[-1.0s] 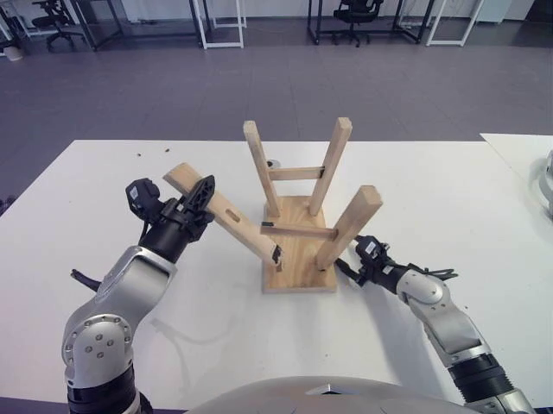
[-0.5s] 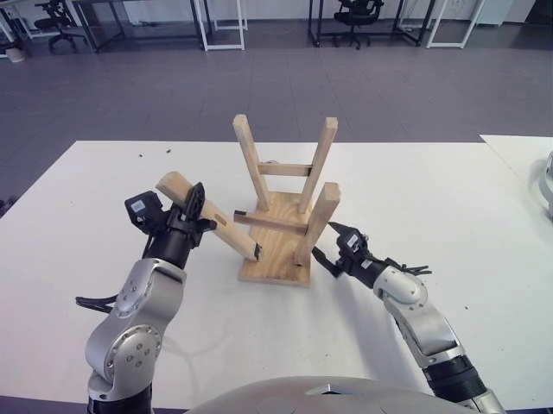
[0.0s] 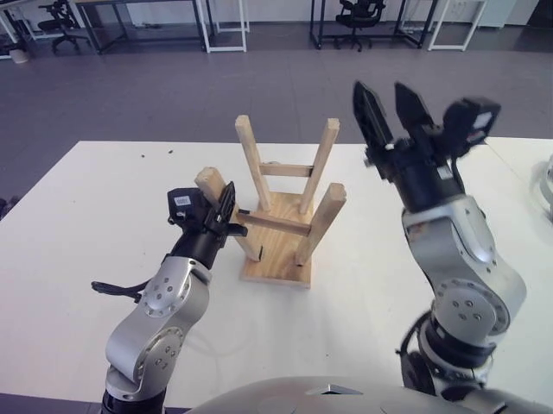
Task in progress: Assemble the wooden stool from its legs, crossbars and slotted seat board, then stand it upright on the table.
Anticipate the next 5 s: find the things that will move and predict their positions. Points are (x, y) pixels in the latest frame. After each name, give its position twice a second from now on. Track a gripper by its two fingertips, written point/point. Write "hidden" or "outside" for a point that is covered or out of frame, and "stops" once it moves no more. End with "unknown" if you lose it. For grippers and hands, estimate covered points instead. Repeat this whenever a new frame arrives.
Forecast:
wooden stool: (284, 209) (296, 199) (304, 200) (305, 198) (293, 207) (259, 227) (266, 220) (287, 223) (289, 227) stops
wooden stool leg: (231, 216) (249, 208) (258, 210) (260, 210) (245, 211) (197, 215) (214, 189) (234, 191) (241, 198) (248, 204) (247, 204)
left gripper: (232, 181)/(215, 190) (251, 173)/(233, 182) (272, 189)/(249, 191) (268, 133)/(244, 122) (251, 175)/(227, 159) (187, 286)/(168, 270) (210, 251)/(198, 235) (233, 285)/(213, 267) (226, 277)/(206, 258) (219, 270)/(200, 248) (229, 274)/(214, 254)
right gripper: (358, 81)/(397, 82) (278, 184)/(299, 160) (284, 185)/(299, 162) (350, 145)/(377, 129) (346, 182)/(369, 164) (329, 289)/(338, 259) (323, 237)/(334, 215) (352, 258)/(373, 241) (356, 263)/(374, 241) (359, 267)/(375, 241) (348, 270)/(363, 249)

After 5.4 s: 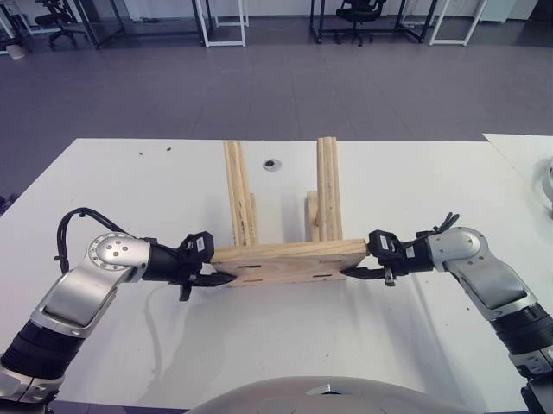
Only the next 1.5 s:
wooden stool: (289, 231) (303, 187) (304, 224) (320, 229)
wooden stool leg: (245, 204) hidden (240, 280) (257, 283)
left gripper: (238, 277)/(226, 259) (228, 190)/(222, 184) (218, 202)/(213, 210) (178, 173)/(159, 179)
right gripper: (340, 272)/(353, 254) (376, 216)/(385, 207) (393, 209)/(398, 216) (414, 188)/(419, 195)

